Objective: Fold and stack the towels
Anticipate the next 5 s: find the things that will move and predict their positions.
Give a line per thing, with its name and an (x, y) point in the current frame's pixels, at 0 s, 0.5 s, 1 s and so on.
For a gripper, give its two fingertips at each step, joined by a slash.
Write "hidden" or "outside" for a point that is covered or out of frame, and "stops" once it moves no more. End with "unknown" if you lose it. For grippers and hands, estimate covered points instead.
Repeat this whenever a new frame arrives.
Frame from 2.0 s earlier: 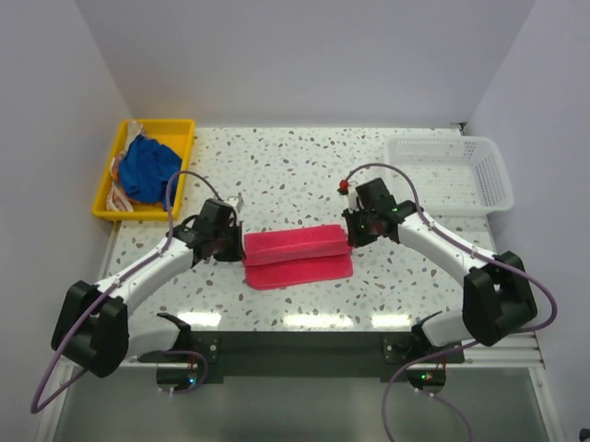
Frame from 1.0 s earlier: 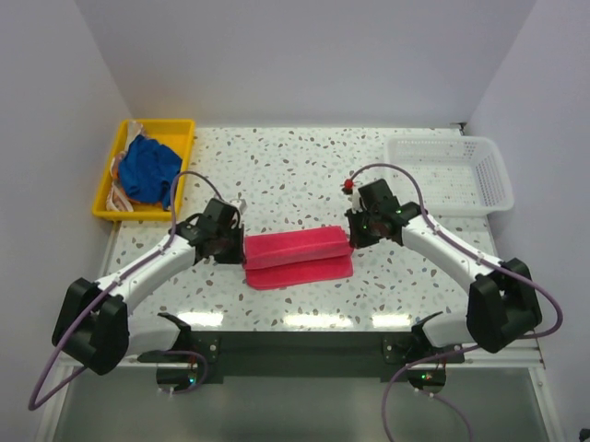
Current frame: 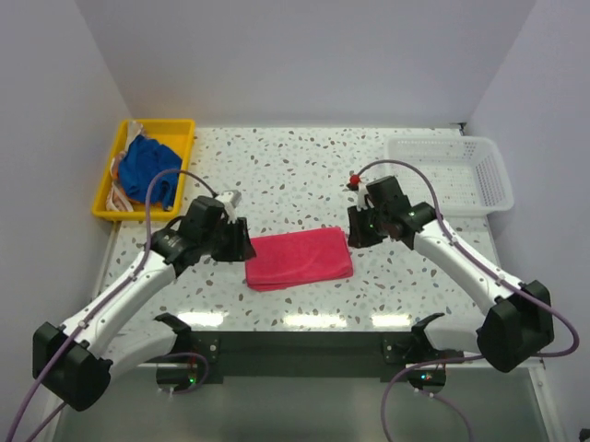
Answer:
red towel: (299, 259) (299, 259) (300, 260) (299, 260) (292, 259) (285, 257) stops
robot's left gripper: (242, 254)/(255, 254) (263, 270)/(270, 271) (257, 281)/(261, 281) (255, 278)/(261, 277) (244, 268)/(255, 267) (239, 246)/(268, 250) (307, 264)/(327, 277) (322, 274)/(336, 286) (325, 279)/(328, 281) (323, 276)/(326, 278) (317, 275)/(330, 285)
robot's right gripper: (349, 243)/(353, 242) (339, 256)/(343, 255) (343, 269)/(348, 269) (334, 236)/(338, 235) (344, 234)/(349, 234) (360, 233)/(389, 232) (368, 250)/(399, 253) (368, 256)/(398, 260) (368, 260)/(398, 264) (358, 256)/(386, 262) (368, 255)/(397, 263)

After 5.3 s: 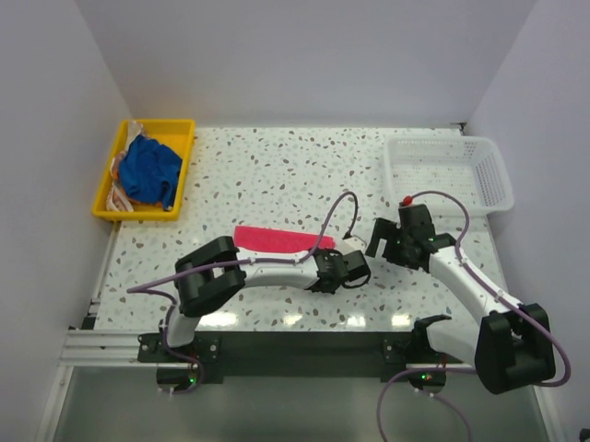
red towel: (282, 256) (278, 254) (275, 253) (275, 253) (281, 253) (309, 232) (357, 202) (406, 172) (418, 175) (429, 179) (439, 184)
robot's left gripper: (321, 278)/(321, 278) (313, 273)/(313, 273) (312, 271)/(312, 271) (312, 268)/(312, 268) (303, 264)/(328, 273) (258, 218)/(290, 220) (205, 225)/(236, 223) (203, 226)/(234, 225) (202, 229)/(232, 228) stops
robot's right gripper: (366, 253)/(395, 261) (339, 249)/(361, 263) (312, 244)/(328, 262) (301, 251)/(311, 263) (311, 262)/(312, 263) (346, 218)/(347, 218) (397, 163)/(397, 163) (439, 159)/(440, 159) (450, 163)/(451, 163) (458, 166)/(459, 166) (462, 173)/(463, 173)

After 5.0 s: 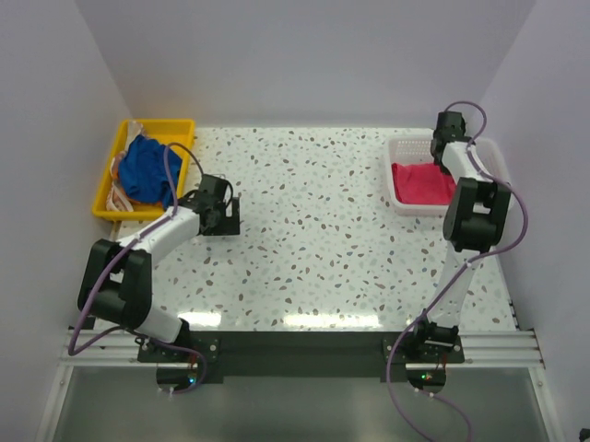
blue towel: (148, 171) (148, 171) (148, 171) (149, 172) (161, 176) (223, 192) (286, 208) (289, 209) (287, 209) (286, 209) (277, 206)
robot's left gripper: (203, 232)/(232, 231) (203, 233)/(233, 232) (202, 220)/(233, 218) (147, 188)/(172, 173) (165, 183)/(165, 183) (181, 90)/(181, 90) (253, 209)/(281, 209) (232, 225)/(251, 220) (226, 216)/(239, 212) (234, 207)/(234, 207) (225, 179)/(225, 179)
robot's right gripper: (463, 174)/(463, 174) (470, 180)/(486, 179) (438, 151)/(470, 157) (354, 202)/(385, 200) (351, 217)/(381, 214) (351, 206)/(382, 203) (348, 211)/(377, 205) (329, 232)/(352, 223) (316, 246)/(337, 234) (308, 253)/(326, 240) (278, 244)/(288, 238)

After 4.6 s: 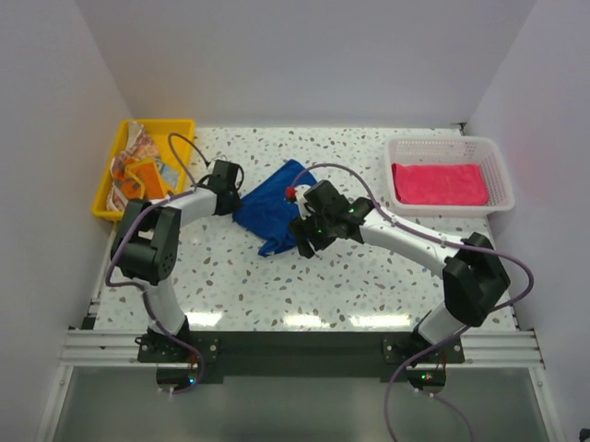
blue towel: (286, 209) (275, 206) (274, 206) (274, 206) (274, 206) (274, 206) (275, 206) (278, 209) stops
robot's left gripper: (234, 208)/(234, 208) (222, 171)/(222, 171) (221, 177)/(221, 177) (221, 177)/(221, 177) (222, 178)/(222, 178) (221, 178)/(221, 178) (219, 178)/(219, 178) (231, 197)/(231, 197) (242, 195)/(242, 195) stops
robot's right gripper: (300, 253)/(315, 241) (272, 242)/(284, 235) (257, 257)/(270, 249) (259, 262)/(271, 254) (254, 257)/(265, 249) (263, 254)/(264, 254) (270, 243)/(270, 243) (298, 241)/(298, 241) (291, 239)/(300, 235) (301, 233)/(308, 230) (309, 227)/(309, 227)

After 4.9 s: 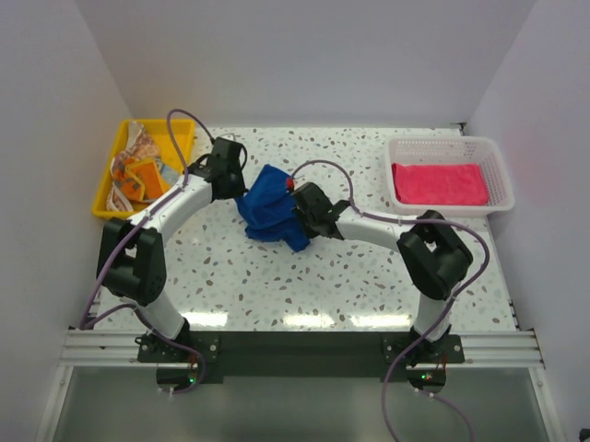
blue towel: (279, 209) (284, 209) (268, 181) (242, 192) (264, 212) (293, 197) (294, 203) (292, 209) (290, 213) stops
robot's left gripper: (240, 193)/(240, 193) (234, 160)/(234, 160) (204, 102)/(204, 102) (136, 106)/(136, 106) (197, 106)/(197, 106) (247, 111)/(247, 111) (248, 147)/(248, 147) (239, 157)/(239, 157) (233, 177)/(233, 177) (230, 184)/(230, 184) (231, 221)/(231, 221)
robot's right gripper: (309, 228)/(309, 228) (315, 191)/(316, 191) (330, 142)/(330, 142) (350, 157)/(350, 157) (336, 132)/(336, 132) (351, 118)/(351, 118) (347, 157)/(347, 157) (341, 174)/(341, 174) (338, 189)/(338, 189) (339, 194)/(339, 194) (338, 219)/(338, 219)

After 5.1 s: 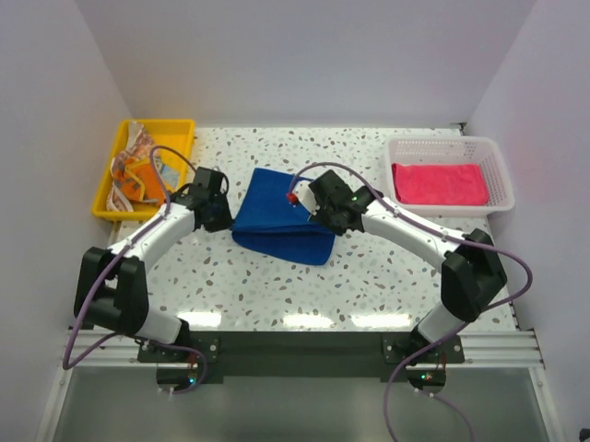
blue towel: (289, 216) (289, 217) (289, 217) (288, 218) (296, 197) (293, 209) (291, 214) (289, 217) (289, 222) (288, 226) (288, 227)
robot's left gripper: (230, 226)/(230, 226) (230, 234)/(230, 234) (230, 230)/(230, 230) (234, 220)/(234, 220) (258, 115)/(258, 115) (251, 164)/(251, 164) (235, 208)/(235, 208) (233, 208)/(233, 208) (229, 223)/(229, 223) (229, 241)/(229, 241) (226, 228)/(226, 228)
robot's right gripper: (337, 224)/(337, 224) (333, 246)/(333, 246) (332, 246)/(332, 245) (335, 235)/(335, 235) (365, 123)/(365, 123) (352, 171)/(352, 171) (335, 226)/(335, 226) (330, 235)/(330, 235) (329, 247)/(329, 247) (327, 260)/(328, 259) (325, 249)/(326, 249)

